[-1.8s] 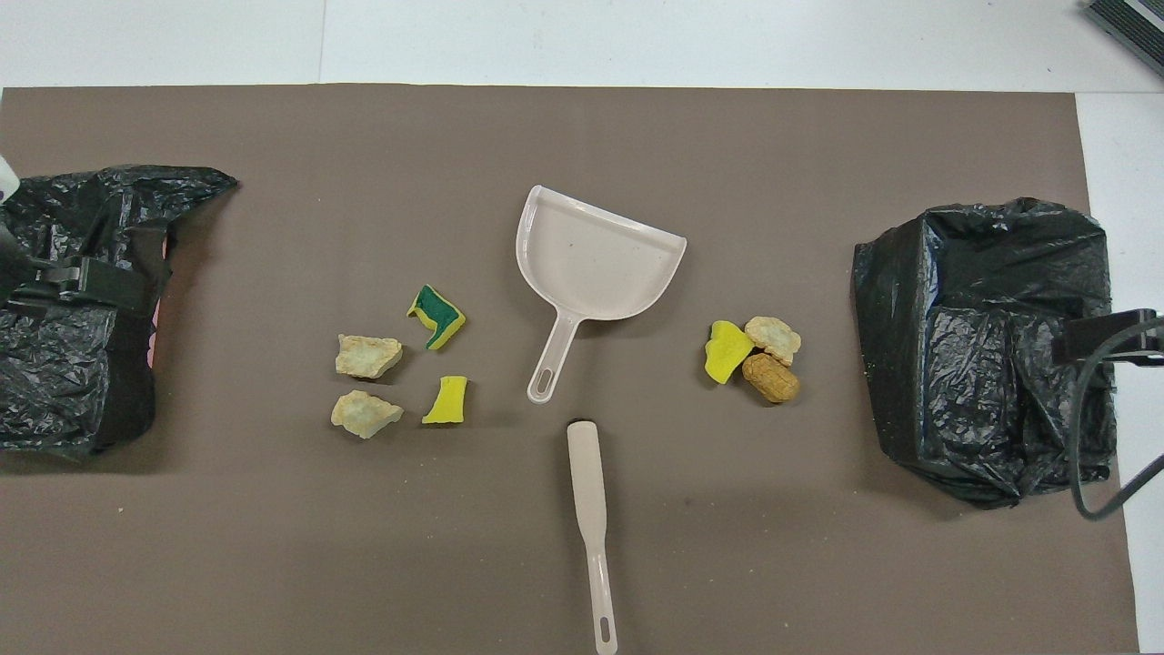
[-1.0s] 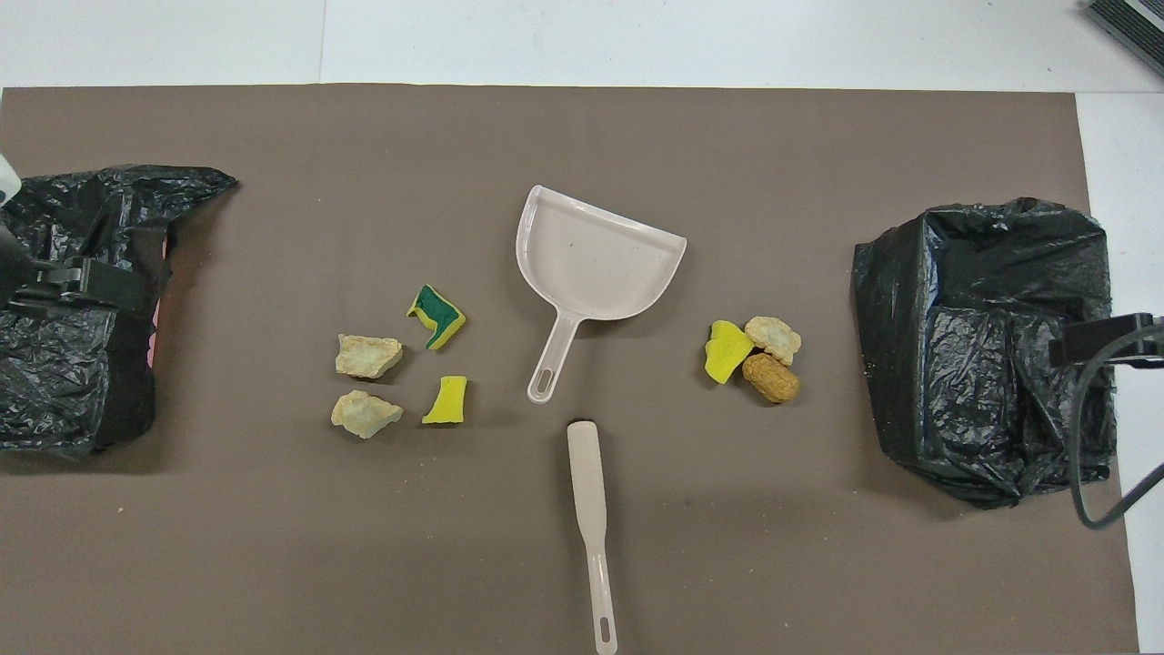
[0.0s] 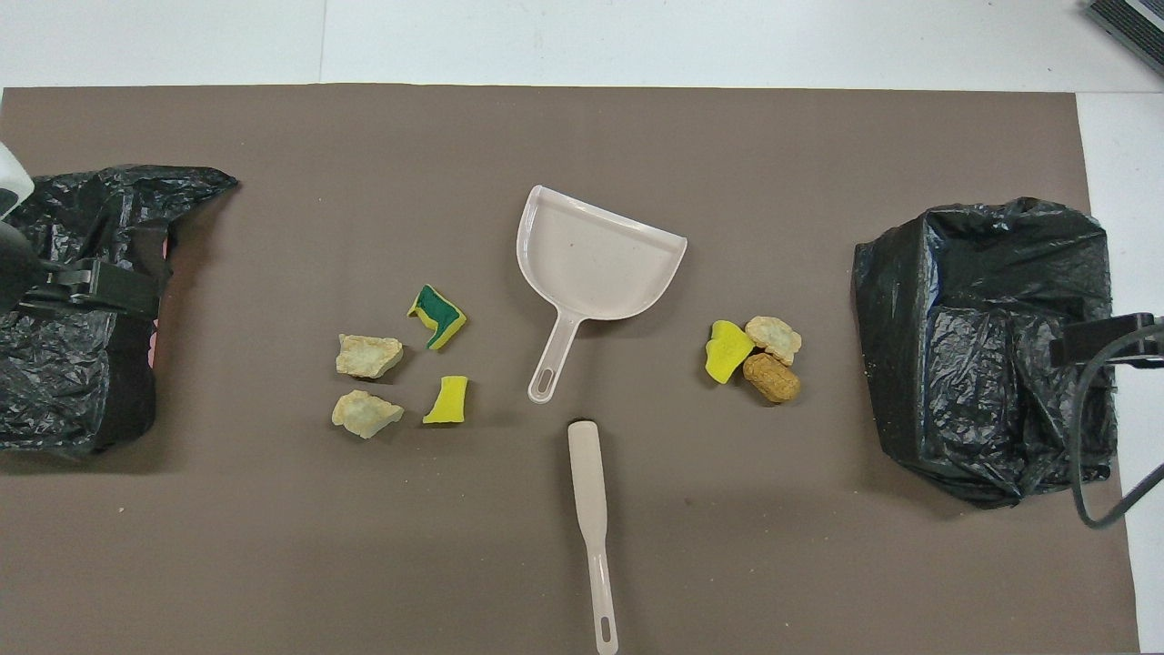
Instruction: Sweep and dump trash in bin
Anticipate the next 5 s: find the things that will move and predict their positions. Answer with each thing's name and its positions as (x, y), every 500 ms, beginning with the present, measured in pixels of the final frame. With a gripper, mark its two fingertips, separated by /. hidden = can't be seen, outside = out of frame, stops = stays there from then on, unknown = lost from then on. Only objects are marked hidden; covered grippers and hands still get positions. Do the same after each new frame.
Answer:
beige hand brush: (591, 531) (591, 531) (591, 531) (591, 531) (591, 531) (591, 531) (591, 531) (591, 531) (589, 533) (553, 526) (487, 488)
robot's left gripper: (148, 308)/(50, 308) (179, 316)/(82, 312) (300, 367)/(206, 359) (424, 427)/(330, 422) (510, 483)/(425, 475) (582, 512)/(506, 509) (625, 543)/(552, 543) (632, 572)/(562, 570) (613, 566)/(573, 566) (571, 554)/(552, 556) (501, 516)/(481, 522)

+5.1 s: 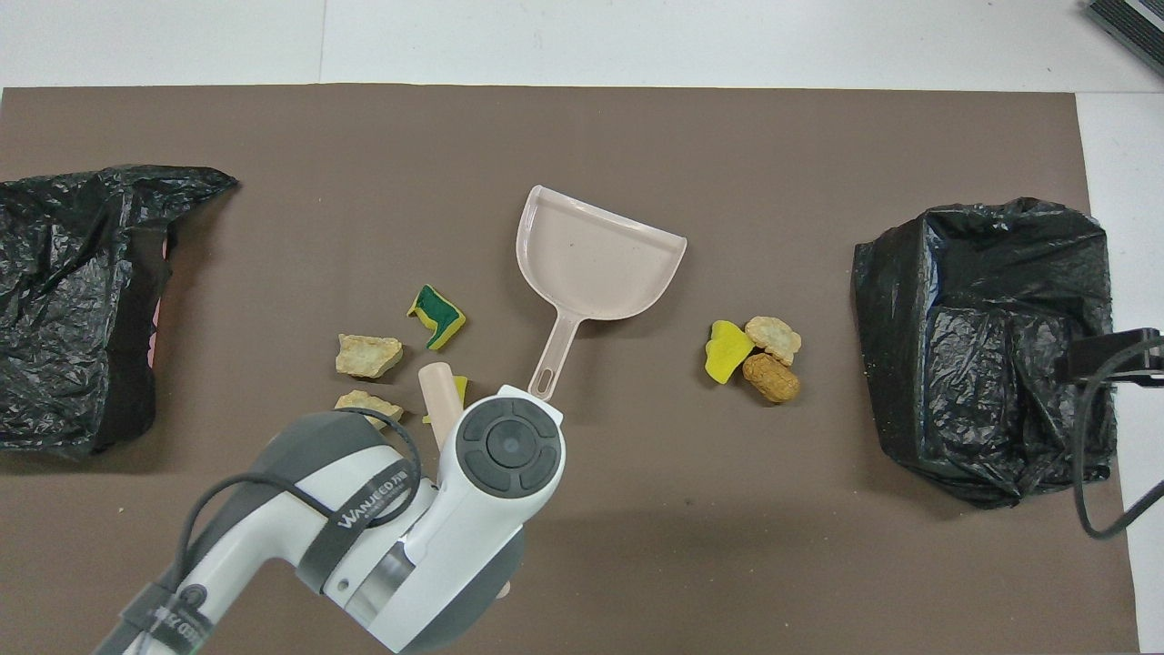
beige dustpan: (595, 271) (595, 271) (595, 271) (595, 271) (595, 271) (586, 269) (580, 269) (595, 305) (606, 360) (586, 397) (571, 400)
beige hand brush: (469, 477) (456, 470) (305, 430) (328, 446) (353, 442) (348, 434) (346, 429) (346, 429) (347, 427) (348, 426) (356, 428)
blocky beige foam chunk: (367, 355) (367, 355) (367, 355) (367, 355) (371, 353) (379, 348) (384, 346) (384, 346) (387, 343) (391, 342) (398, 342)
tapered beige foam chunk: (366, 413) (366, 413) (366, 413) (366, 413) (391, 402) (392, 401) (393, 400) (393, 400) (395, 399) (399, 398) (405, 400)
robot's left gripper: (479, 501)/(460, 508) (388, 439)/(370, 450) (320, 440)/(303, 453) (361, 477)/(344, 488) (374, 460)/(355, 466) (362, 454)/(344, 460) (364, 453)/(346, 459) (364, 453)/(346, 458) (365, 453)/(347, 458) (366, 451)/(347, 455) (388, 458)/(370, 461)
robot's right gripper: outside/(1061, 370) (907, 330)/(819, 307) (692, 319)/(625, 285) (609, 346)/(545, 319) (591, 361)/(529, 337) (573, 360)/(542, 349) (590, 360)/(567, 360) (703, 392)/(685, 409) (724, 389)/(717, 412) (674, 409)/(670, 431) (663, 412)/(657, 434)

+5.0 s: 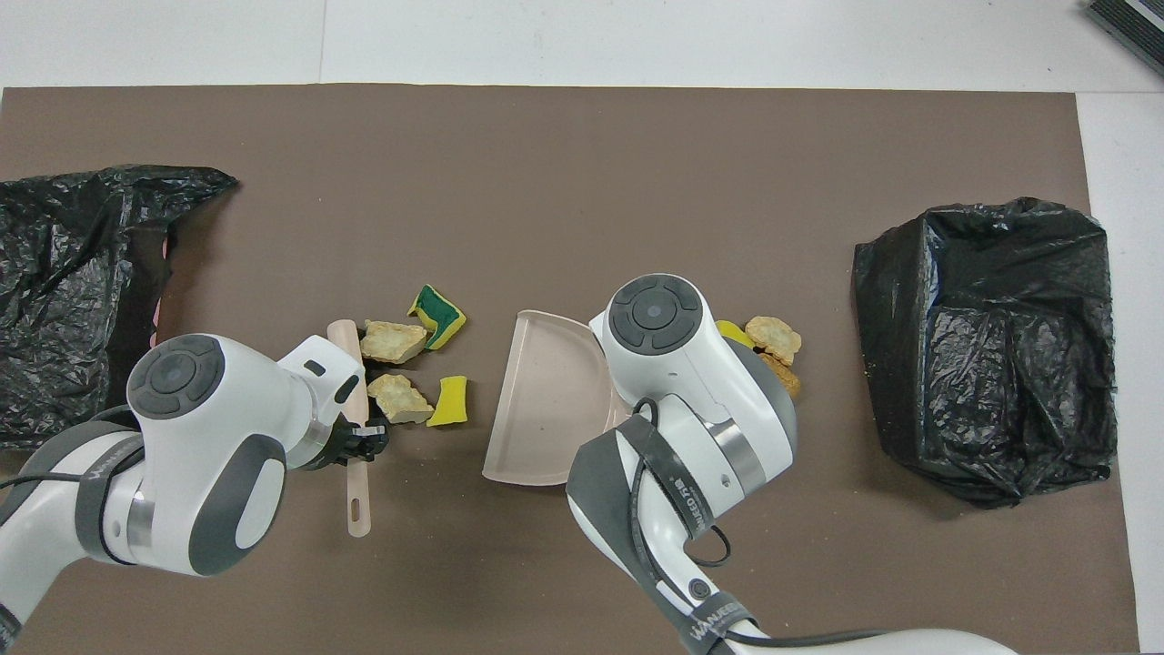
beige dustpan: (571, 400) (571, 397) (571, 397) (564, 388) (558, 384) (558, 384) (558, 384) (560, 381) (588, 365) (720, 333) (942, 312)
beige hand brush: (351, 426) (464, 470) (496, 479) (415, 394) (399, 330) (453, 392) (480, 436) (450, 450) (411, 442) (416, 445) (471, 483)
green and yellow sponge piece: (436, 317) (486, 304) (486, 302) (482, 280) (483, 281) (525, 299) (550, 316) (553, 317) (583, 297) (708, 257) (915, 233)
small yellow sponge wedge: (449, 402) (531, 428) (562, 442) (551, 420) (547, 415) (547, 426) (572, 419) (582, 411) (610, 396) (740, 369) (961, 353)
blocky beige foam chunk: (393, 342) (500, 337) (502, 335) (487, 318) (488, 319) (541, 360) (567, 371) (571, 367) (599, 348) (727, 314) (945, 295)
tapered beige foam chunk: (400, 398) (504, 431) (533, 438) (511, 422) (502, 415) (509, 419) (533, 431) (539, 431) (561, 413) (681, 383) (896, 368)
robot's left gripper: (385, 457)/(367, 460) (479, 499)/(461, 499) (502, 499)/(483, 499) (424, 426)/(405, 427) (400, 363)/(383, 360) (447, 417)/(431, 410) (484, 474)/(467, 465) (436, 483)/(419, 473) (390, 465)/(371, 457) (432, 470)/(412, 469) (503, 535)/(484, 536)
robot's right gripper: (663, 412)/(657, 434) (662, 412)/(656, 434) (662, 412)/(656, 434) (659, 415)/(651, 436) (655, 421)/(644, 441) (655, 421)/(645, 441) (655, 422)/(645, 442) (656, 421)/(645, 441) (713, 407)/(700, 427) (902, 382)/(887, 405) outside/(1162, 404)

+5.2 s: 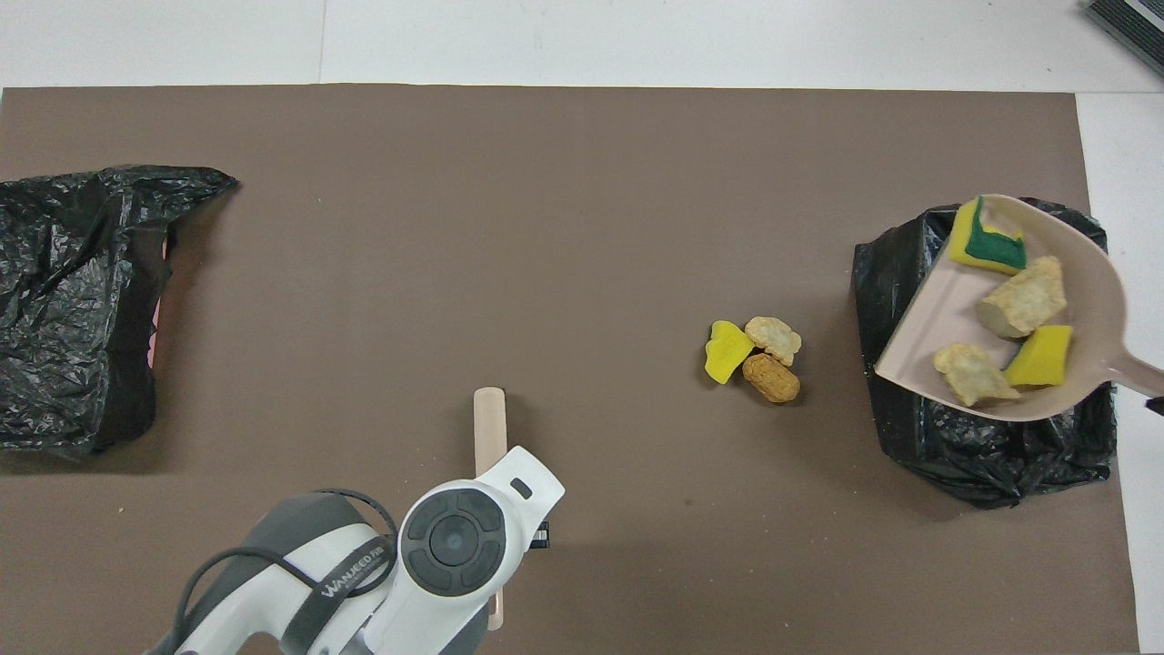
beige dustpan: (1018, 317) (1120, 349) (1109, 377) (1103, 377) (1128, 375) (1131, 375) (1129, 371) (1019, 358) (847, 303) (796, 283) (607, 226)
beige hand brush: (493, 504) (507, 531) stops
green and yellow sponge piece: (988, 238) (1078, 290) (973, 368) (973, 397) (973, 398) (951, 395) (953, 395) (948, 395) hidden hidden (953, 395)
small yellow sponge wedge: (1039, 357) (1151, 388) (1102, 402) (1091, 398) (1089, 377) (1079, 379) (1042, 386) hidden hidden hidden (998, 400)
blocky beige foam chunk: (1022, 298) (1129, 330) (1022, 366) (1006, 393) (1008, 378) (1006, 377) (1006, 375) hidden hidden hidden (1006, 375)
tapered beige foam chunk: (975, 373) (1089, 410) (1059, 440) (1074, 444) (1040, 415) (1029, 417) (1028, 417) hidden hidden hidden (1028, 417)
robot's left gripper: (519, 558)/(500, 559) (522, 530)/(466, 535) (441, 417)/(371, 426) (341, 336)/(267, 344) (257, 313)/(176, 319) (170, 301)/(78, 309) (152, 305)/(59, 306) (147, 309)/(52, 309) (146, 311)/(50, 309) stops
robot's right gripper: outside outside outside outside outside outside outside (1133, 371)/(1125, 404) (899, 390)/(873, 407) (663, 334)/(637, 335) (536, 308)/(513, 304)

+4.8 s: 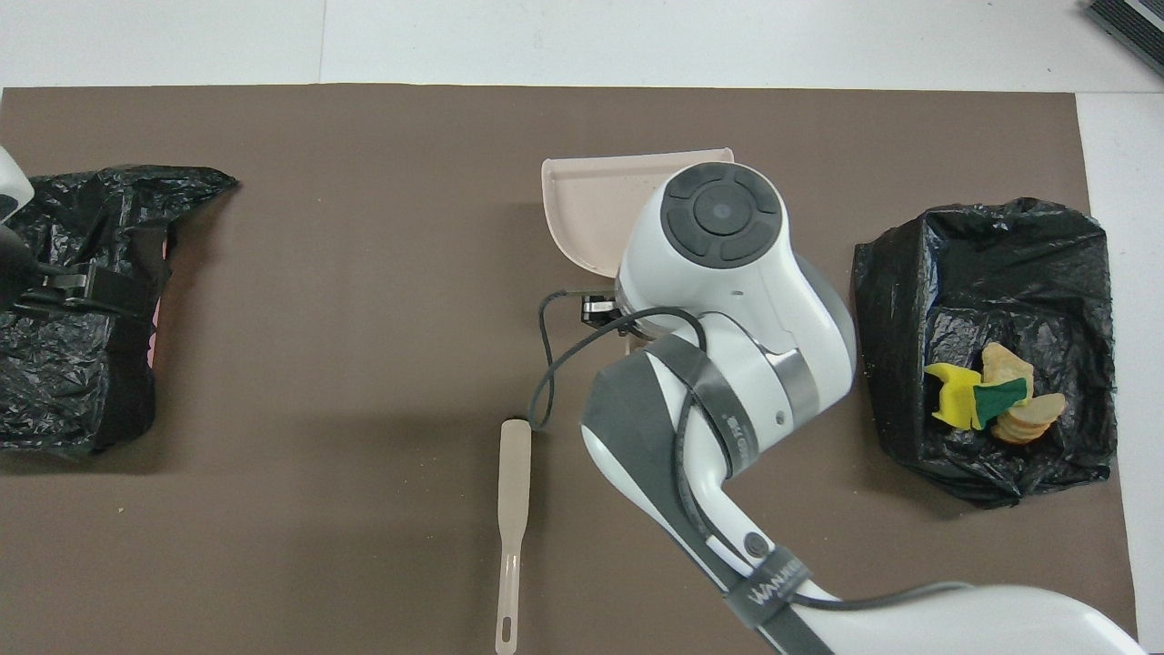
beige dustpan: (640, 227) (540, 222) stops
beige hand brush: (513, 531) (513, 531) (513, 531) (513, 531) (513, 531) (513, 531) (513, 531) (528, 538) (608, 516) (753, 451) (825, 408)
robot's left gripper: (140, 311)/(42, 309) (141, 311)/(43, 309) (141, 311)/(44, 309) (141, 311)/(44, 309) (141, 311)/(44, 309) (172, 294)/(79, 292) (328, 277)/(245, 276) (479, 267)/(407, 267) (525, 290)/(455, 282) (567, 316)/(501, 312) (565, 305)/(505, 305)
robot's right gripper: (564, 309)/(540, 305) (536, 309)/(514, 305) (533, 314)/(511, 311) (546, 345)/(469, 337) (548, 520)/(465, 523) (551, 587)/(478, 592) (546, 590)/(488, 591) (527, 595)/(508, 596) (608, 594)/(587, 593) (764, 517)/(742, 517) (859, 457)/(838, 460)

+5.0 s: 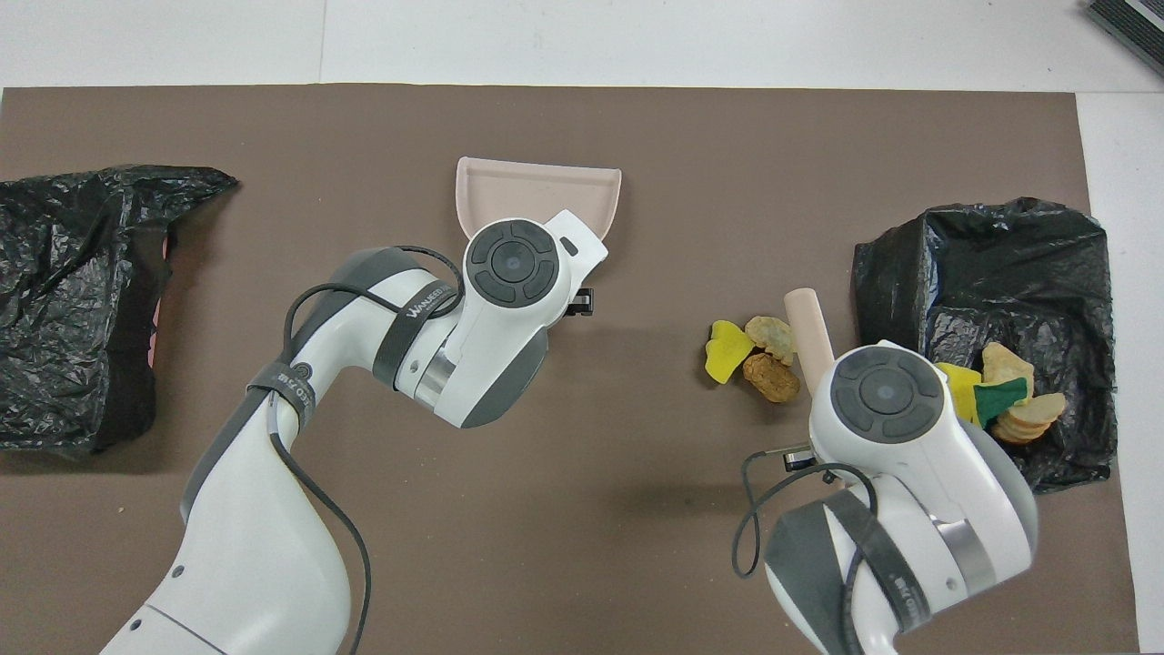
beige dustpan: (536, 229) (524, 226) (466, 213) (424, 202) (423, 198) (447, 225) (476, 280) (506, 335) (526, 365) (535, 370) (543, 368)
beige hand brush: (831, 404) (818, 420) (782, 419) (800, 427) (816, 444) (783, 453) (733, 453) (664, 451) (594, 446) (647, 425) (728, 396)
bright yellow sponge piece: (726, 349) (722, 349) (690, 357) (677, 360) (677, 360) (668, 358) (648, 353) (615, 339) (579, 320) (563, 320) (563, 323)
small pale beige lump: (775, 338) (764, 337) (733, 340) (721, 342) (722, 342) (714, 339) (696, 334) (674, 326) stops
brown oval nugget: (769, 378) (764, 380) (733, 385) (722, 386) (724, 386) (712, 384) (687, 381) (639, 374) (577, 367) (535, 365) (526, 367)
robot's left gripper: (565, 305)/(505, 305) (528, 298)/(506, 299) (445, 277)/(421, 274) (377, 259)/(354, 255) (364, 257)/(343, 247) (353, 262)/(341, 242) (365, 285)/(363, 262) (406, 349)/(407, 326) (423, 373)/(425, 350) (435, 385)/(434, 363) (445, 395)/(441, 373)
robot's right gripper: (862, 458)/(841, 461) (830, 472)/(810, 474) (772, 479)/(753, 478) (843, 502)/(821, 501) (843, 512)/(822, 512) (794, 510)/(774, 510) (743, 512)/(724, 511) (677, 513)/(659, 510) (570, 507)/(551, 502) (650, 501)/(629, 499) (805, 434)/(786, 442)

